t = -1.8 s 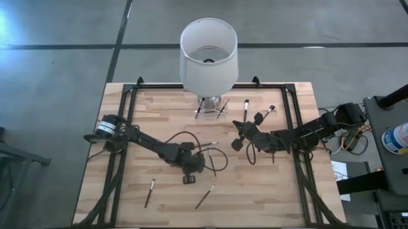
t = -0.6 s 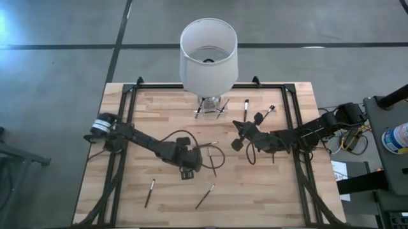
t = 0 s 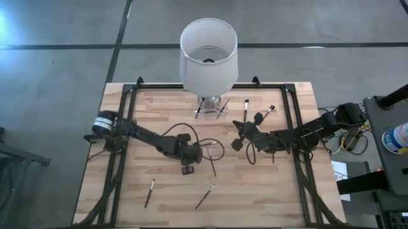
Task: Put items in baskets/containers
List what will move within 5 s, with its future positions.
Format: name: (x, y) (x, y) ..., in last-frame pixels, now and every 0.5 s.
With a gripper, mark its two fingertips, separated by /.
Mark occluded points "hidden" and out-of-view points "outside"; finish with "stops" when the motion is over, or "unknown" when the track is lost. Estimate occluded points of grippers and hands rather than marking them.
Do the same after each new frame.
thin makeup brush: hidden (182, 157) (182, 157) (182, 157) hidden hidden hidden hidden (184, 159) (189, 132) (193, 113)
robot's left gripper: (193, 154)/(193, 157) (191, 153)/(191, 155) (190, 156)/(190, 156) (188, 154)/(188, 154) (190, 152)/(190, 152) (190, 155)/(191, 157) (191, 154)/(191, 156) (191, 153)/(191, 153) (193, 146)/(193, 146) (191, 127)/(191, 127) (191, 107)/(191, 107)

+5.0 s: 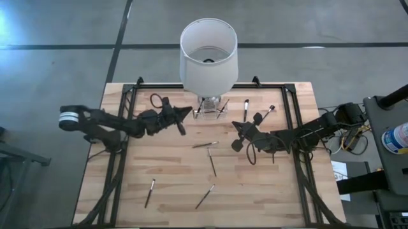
thin makeup brush: (193, 113) (192, 107) (185, 109) (168, 108) (166, 107) (166, 107) (166, 107) (166, 107) (166, 107) (166, 107) hidden
robot's left gripper: (191, 107)/(191, 107) (195, 99)/(195, 99) (191, 105)/(191, 105) (169, 104)/(169, 104) (174, 102)/(174, 103) (175, 102)/(176, 104) (175, 104)/(176, 105) (173, 105)/(174, 106) (172, 103)/(172, 105) (171, 104)/(172, 106) (172, 108)/(173, 112)

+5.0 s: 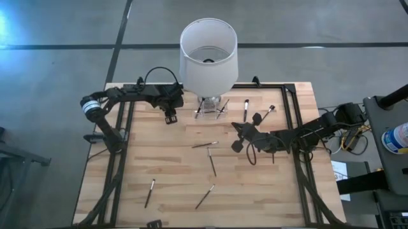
thin makeup brush: hidden hidden hidden hidden hidden (169, 116) (179, 113) (190, 110) (196, 106) (195, 106) (199, 106)
robot's left gripper: (172, 108)/(173, 112) (171, 109)/(172, 113) (175, 108)/(175, 112) (175, 110)/(175, 110) (174, 108)/(174, 108) (177, 109)/(177, 109) (182, 105)/(182, 105) (186, 100)/(186, 100) (196, 96)/(196, 96) (194, 95)/(195, 96) (188, 104)/(189, 105)

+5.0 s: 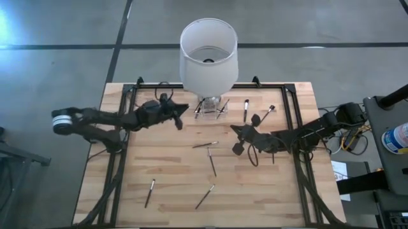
black makeup brush: (272, 150) (272, 150) (272, 150) (272, 150) (272, 150) (271, 149) (265, 146) (259, 143) (244, 135) (224, 125) (212, 108)
robot's left gripper: (188, 104)/(189, 105) (178, 129)/(178, 129) (176, 132)/(176, 132) stops
robot's right gripper: (231, 126)/(231, 126) (254, 135)/(254, 135) (269, 136)/(269, 136) (270, 136)/(274, 135) (271, 141)/(275, 139) (268, 141)/(269, 140) (262, 140)/(263, 140) (253, 134)/(253, 134) (241, 128)/(241, 127) (223, 118)/(224, 118) (214, 101)/(214, 101)

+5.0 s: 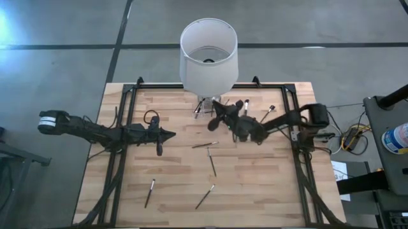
robot's left gripper: (176, 134)/(176, 134) (176, 134)/(176, 134) (176, 134)/(176, 134) (176, 134)/(176, 134) (176, 134)/(176, 134) (176, 134)/(176, 134) (176, 138)/(176, 138) (175, 149)/(175, 149) stops
robot's right gripper: (214, 101)/(214, 101) (210, 97)/(210, 97) (206, 97)/(206, 97) (205, 95)/(205, 95) (208, 96)/(208, 96) (211, 98)/(214, 97) (216, 119)/(216, 119) (214, 152)/(214, 152) (209, 153)/(211, 151) (206, 152)/(210, 149) (207, 150)/(210, 148)

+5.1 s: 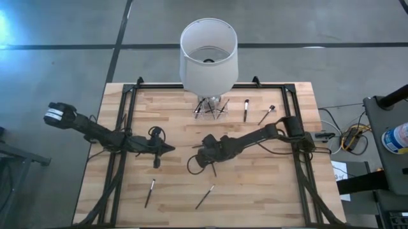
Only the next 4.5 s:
slim silver-tipped makeup brush: (212, 162) (215, 158) (219, 153) (227, 149) (237, 144) (245, 139) (247, 139) (244, 138) stops
robot's right gripper: (207, 150)/(210, 148) (207, 148)/(208, 148) (212, 141)/(212, 141) (223, 138)/(223, 138) (228, 135)/(231, 132) (237, 131)/(240, 129) (237, 131)/(239, 131) (236, 130)/(236, 130) (230, 125)/(230, 125) (230, 130)/(233, 128)

